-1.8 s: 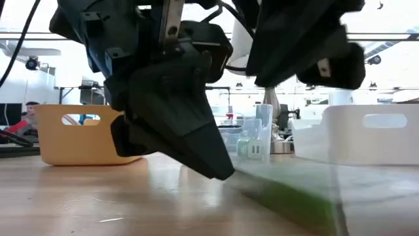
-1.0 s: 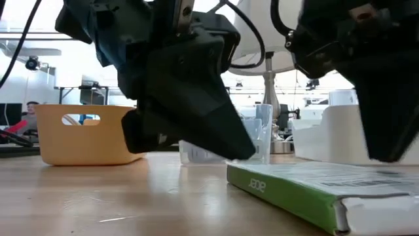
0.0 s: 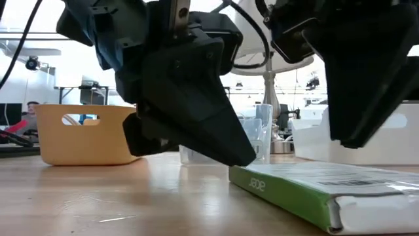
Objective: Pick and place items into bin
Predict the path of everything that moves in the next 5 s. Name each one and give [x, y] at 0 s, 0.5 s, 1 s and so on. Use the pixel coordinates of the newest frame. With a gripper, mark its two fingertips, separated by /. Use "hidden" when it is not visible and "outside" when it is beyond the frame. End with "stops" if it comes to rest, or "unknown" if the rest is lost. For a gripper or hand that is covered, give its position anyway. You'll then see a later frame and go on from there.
green and white Acer box: [335, 187] [336, 186] [338, 180] [334, 188] [332, 188] [333, 186] [331, 180] [332, 162] [323, 118] [344, 47] [358, 44]
robot's left gripper: [253, 161]/[253, 161] [272, 151]/[272, 151] [256, 187]/[256, 187] [227, 214]/[227, 214] [250, 150]/[250, 150] [257, 170]/[257, 170] [236, 189]/[236, 189] [227, 197]/[227, 197] [243, 94]/[243, 94] [231, 53]/[236, 45] [233, 57]/[239, 48]
robot's right gripper: [341, 141]/[348, 147] [376, 164]/[383, 168] [390, 159]/[397, 165] [340, 114]/[354, 134] [327, 120]/[343, 136] [348, 127]/[363, 142] [345, 132]/[360, 147] [311, 133]/[329, 154] [297, 111]/[303, 118] [335, 25]/[341, 29] [359, 34]/[364, 35]

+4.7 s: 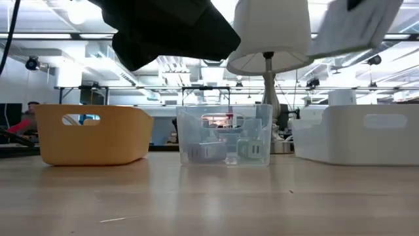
green and white Acer box: [357, 21] [359, 55] [361, 89] [363, 123] [365, 136] hidden hidden hidden hidden hidden hidden
robot's left gripper: [233, 52]/[238, 44] [239, 65]/[246, 55] [241, 63]/[248, 52] [243, 66]/[250, 55] [246, 70]/[253, 60] [246, 70]/[253, 60] outside outside outside outside outside
robot's right gripper: [347, 13]/[352, 16] [356, 56]/[361, 57] [330, 98]/[334, 99] [334, 108]/[345, 113] [348, 112]/[364, 118] [364, 82]/[376, 81] outside outside outside outside outside

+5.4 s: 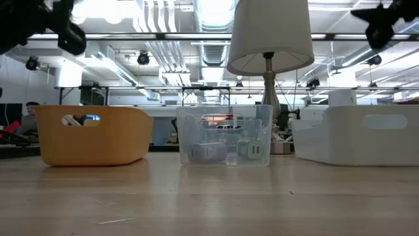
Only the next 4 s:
robot's left gripper: outside [90, 2]/outside [93, 9]/[88, 3] [90, 2]/outside [97, 6]/[94, 0] [103, 13]/[100, 8] [104, 15]/[102, 11] stops
robot's right gripper: outside/[349, 14] outside/[346, 3] [342, 22]/[335, 33] [338, 38]/[332, 49] [337, 40]/[331, 50] [338, 36]/[332, 46] [354, 39]/[342, 46] [343, 48]/[334, 55] [343, 50]/[334, 56]

